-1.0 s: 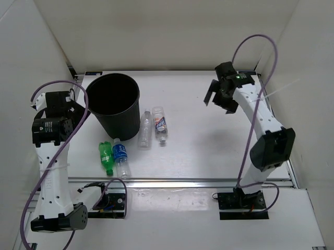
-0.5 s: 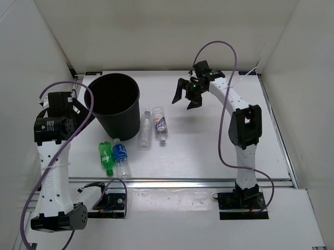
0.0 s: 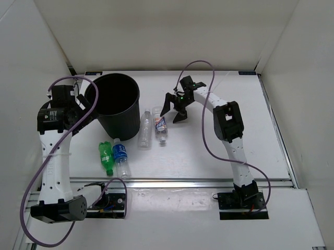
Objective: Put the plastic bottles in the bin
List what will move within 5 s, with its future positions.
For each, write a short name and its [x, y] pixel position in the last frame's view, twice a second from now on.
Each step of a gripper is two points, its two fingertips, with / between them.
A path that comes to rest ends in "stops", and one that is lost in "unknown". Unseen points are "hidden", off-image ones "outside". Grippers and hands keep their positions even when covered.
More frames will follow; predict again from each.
clear bottle with orange and blue label: [160, 126] [161, 124] [164, 81] [124, 86] [115, 101] [115, 108] stops
clear unlabelled bottle: [145, 130] [148, 130] [151, 130] [153, 128] [153, 128] [151, 130] [155, 128] [152, 130] [147, 132] [158, 123] [143, 59]
robot's left gripper: [78, 130]/[95, 117] [80, 130]/[97, 118] [78, 129]/[95, 116] [81, 127]/[99, 115] [81, 128]/[99, 116] [77, 134]/[94, 120] [78, 141]/[94, 126] [78, 144]/[93, 129] [79, 146]/[94, 131] [78, 148]/[94, 133] [78, 149]/[93, 135]
robot's right gripper: [161, 116]/[172, 122] [157, 122]/[163, 125] [162, 83]/[169, 86] [120, 81]/[126, 82] [123, 70]/[135, 72] [158, 96]/[170, 98] [155, 122]/[165, 126] [152, 125]/[159, 129] [145, 127]/[151, 132] [156, 130]/[160, 132] [144, 61]/[148, 60]

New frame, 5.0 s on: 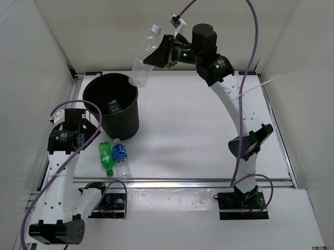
clear unlabelled bottle: [145, 57] [112, 96] [110, 109] stops
green bottle: [106, 158] [106, 158] [106, 158] [106, 158] [106, 159] [77, 116] [106, 100] [121, 98] stops
clear bottle with blue label: [121, 159] [121, 159] [121, 159] [121, 159] [125, 158] [123, 159] [113, 162] [108, 163] [110, 163] [115, 163] [117, 160]
robot's left gripper: [78, 149]/[93, 135] [85, 155]/[100, 142] [92, 154]/[107, 142] [96, 159]/[109, 147] [101, 167]/[110, 156] [77, 130]/[84, 115] [88, 86]/[99, 74] [79, 108]/[93, 95] [97, 152]/[108, 138] [107, 166]/[118, 152] [113, 166]/[122, 156]
robot's right gripper: [144, 61]/[148, 60] [117, 88]/[130, 85] [141, 70]/[156, 60] [155, 75]/[170, 69] [157, 77]/[172, 72] [158, 79]/[173, 74] [157, 79]/[172, 74] [158, 81]/[173, 76] [158, 84]/[172, 79] [164, 85]/[179, 81] [165, 88]/[179, 83]

